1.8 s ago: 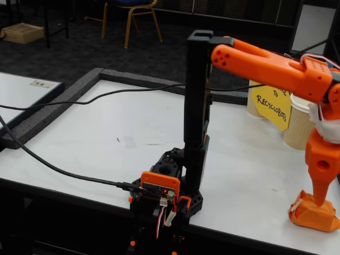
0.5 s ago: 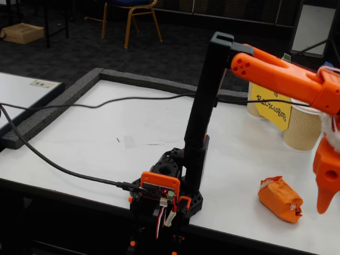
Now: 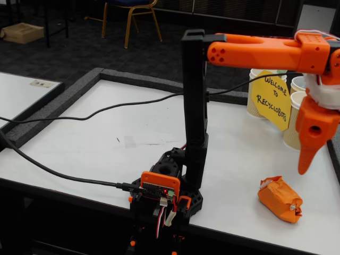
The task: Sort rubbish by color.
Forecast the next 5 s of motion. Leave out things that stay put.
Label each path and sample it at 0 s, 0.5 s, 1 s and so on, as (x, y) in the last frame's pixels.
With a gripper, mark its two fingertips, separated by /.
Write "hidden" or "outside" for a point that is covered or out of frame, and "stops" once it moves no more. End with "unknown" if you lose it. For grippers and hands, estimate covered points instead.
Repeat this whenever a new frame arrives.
crumpled orange paper: (280, 199) (280, 199) (280, 200) (283, 200) (308, 180) (324, 118) (328, 55) (325, 52) (324, 71) (329, 74) (315, 89)
gripper: (300, 173)/(301, 173) (284, 184)/(286, 180) (271, 196)/(280, 183) (271, 203)/(273, 201) (303, 186)/(304, 184) (321, 120)/(320, 118) (326, 55)/(325, 53) (324, 62)/(323, 61) (321, 83)/(320, 82) (328, 82)/(327, 80) (332, 80)/(327, 74)

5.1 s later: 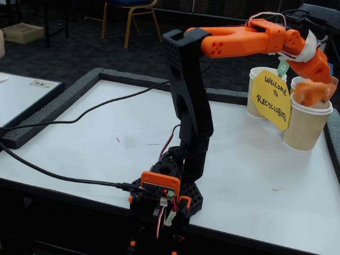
gripper: (331, 83)/(323, 73) (325, 90)/(322, 86) (322, 52)/(322, 52) (280, 41)/(280, 41) (248, 58)/(248, 58) (241, 56)/(241, 56) (224, 63)/(224, 63) (205, 85)/(205, 85) (198, 120)/(198, 120) (196, 128)/(196, 127) (193, 136)/(193, 136)

